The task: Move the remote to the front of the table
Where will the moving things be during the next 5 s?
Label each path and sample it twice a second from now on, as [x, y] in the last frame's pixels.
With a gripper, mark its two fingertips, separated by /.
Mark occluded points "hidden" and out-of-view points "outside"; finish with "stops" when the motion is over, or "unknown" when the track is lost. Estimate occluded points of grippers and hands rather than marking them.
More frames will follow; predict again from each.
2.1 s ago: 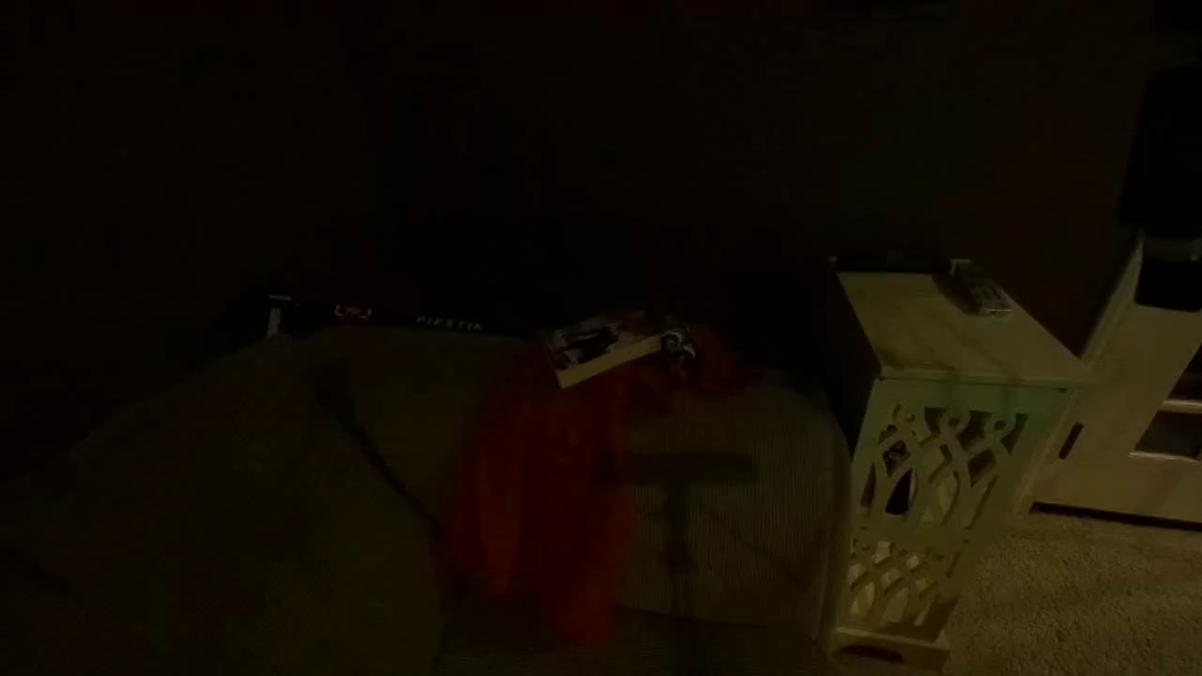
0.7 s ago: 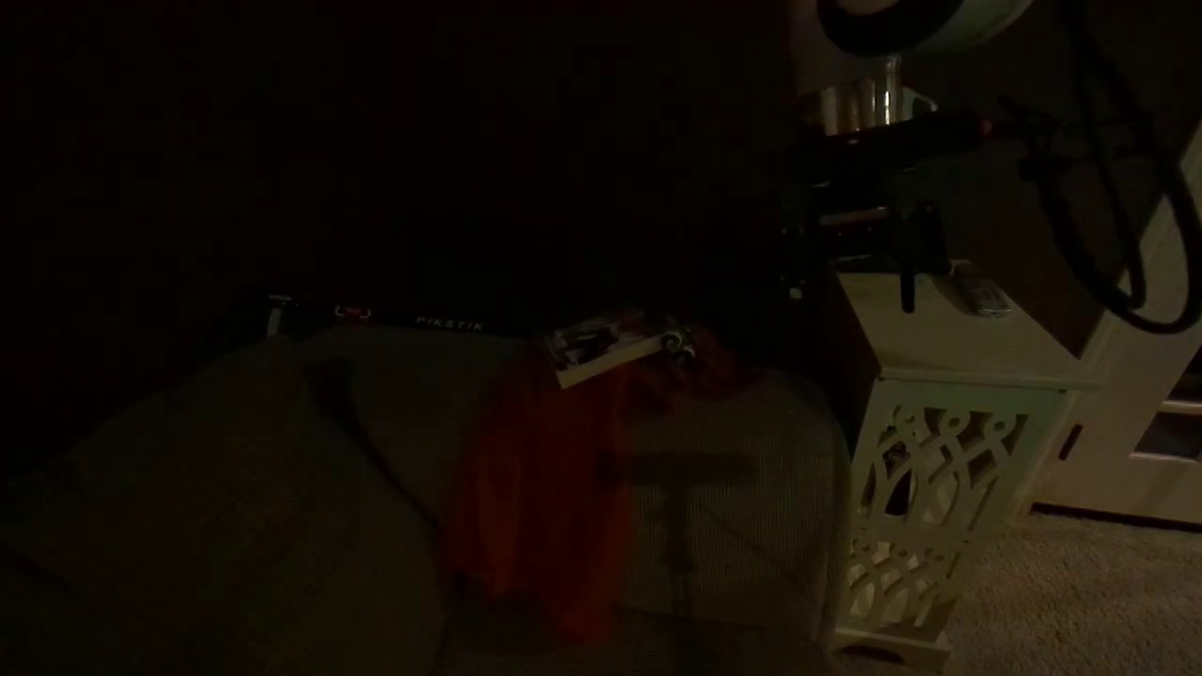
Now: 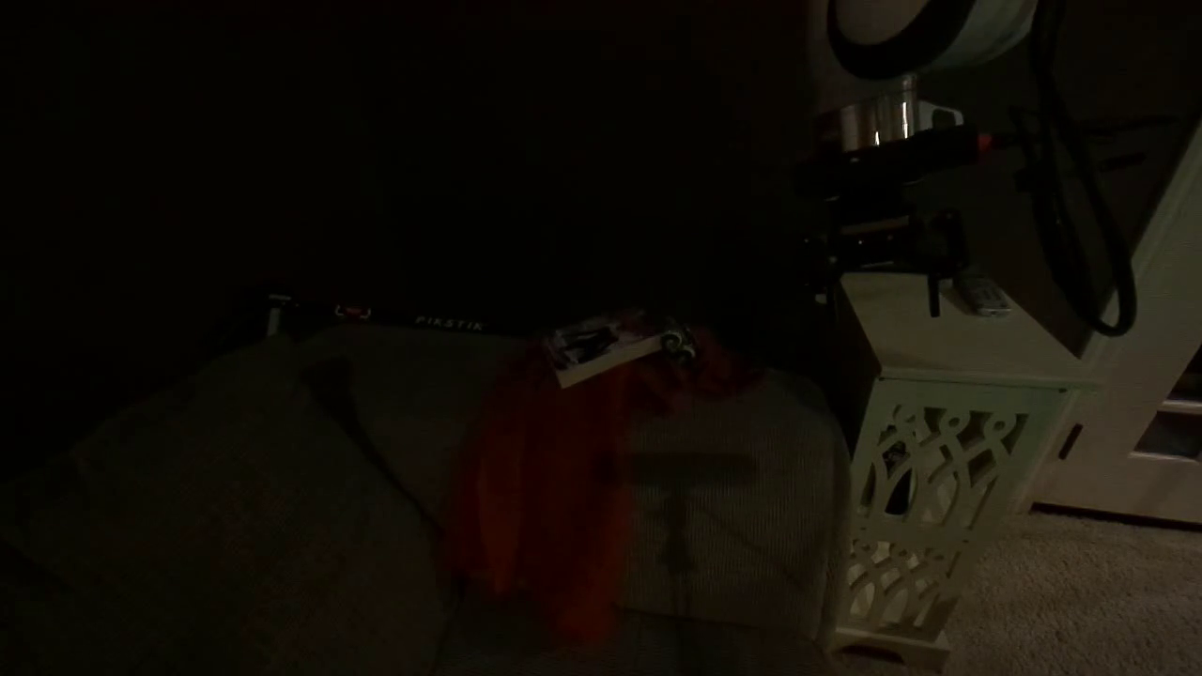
gripper: [930, 314]/[839, 322] [942, 277]/[855, 289] [981, 253]/[902, 258] [984, 244]/[915, 240] [998, 239]/[931, 229] [1022, 233]/[962, 217] [1017, 236]/[958, 219] [1032, 249]/[973, 242] [1045, 267]/[987, 262] [1028, 284]/[971, 278] [1001, 285]/[946, 279]

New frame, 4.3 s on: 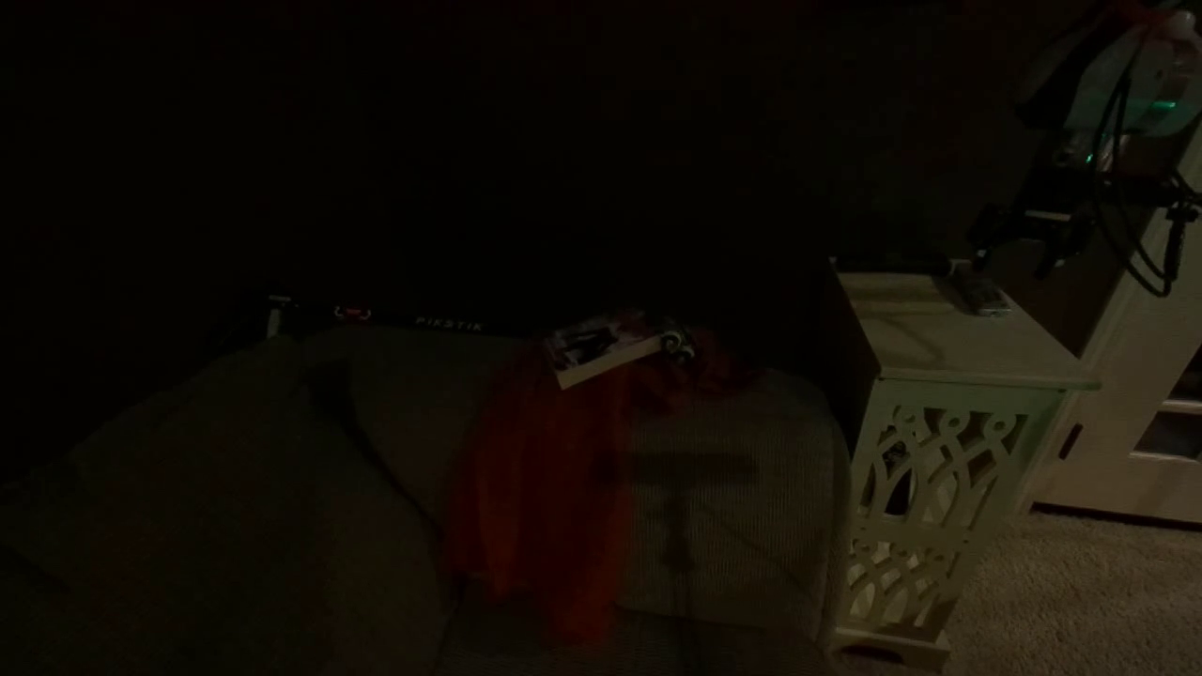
silver remote control: [979, 289] [979, 289] [979, 289] [979, 289] [994, 284] [1008, 279] [1040, 261] [1094, 232] [1099, 241] [1074, 257] [1022, 278]
gripper: [1037, 279]/[979, 273] [1013, 285]/[958, 279] [1002, 282]/[947, 277] [1012, 288]/[956, 283] [996, 297]/[951, 294] [992, 292]/[960, 289] [1054, 266]/[1019, 266] [1127, 240]/[1099, 238] [1130, 245]/[1106, 242] [1102, 260]/[1096, 256] [1029, 287]/[1035, 293]

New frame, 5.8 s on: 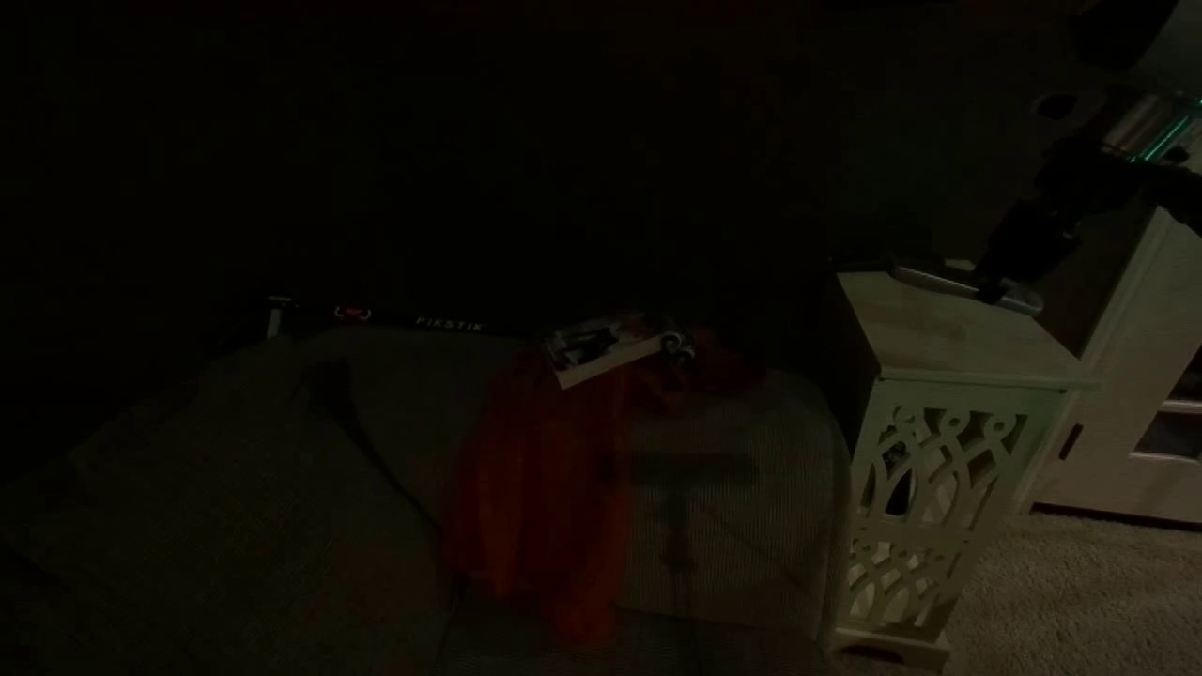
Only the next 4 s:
silver remote control: [965, 287] [948, 279] [955, 313] [965, 326] [965, 324] [956, 332] [950, 341] [954, 351] [956, 357]
gripper: [975, 285]/[983, 300] [943, 259]/[957, 280] [966, 320]/[985, 341] [965, 320]/[985, 341] [970, 316]/[985, 337] [963, 325]/[976, 347] [956, 332]/[969, 353] [961, 340]/[975, 363] [959, 330]/[980, 365]

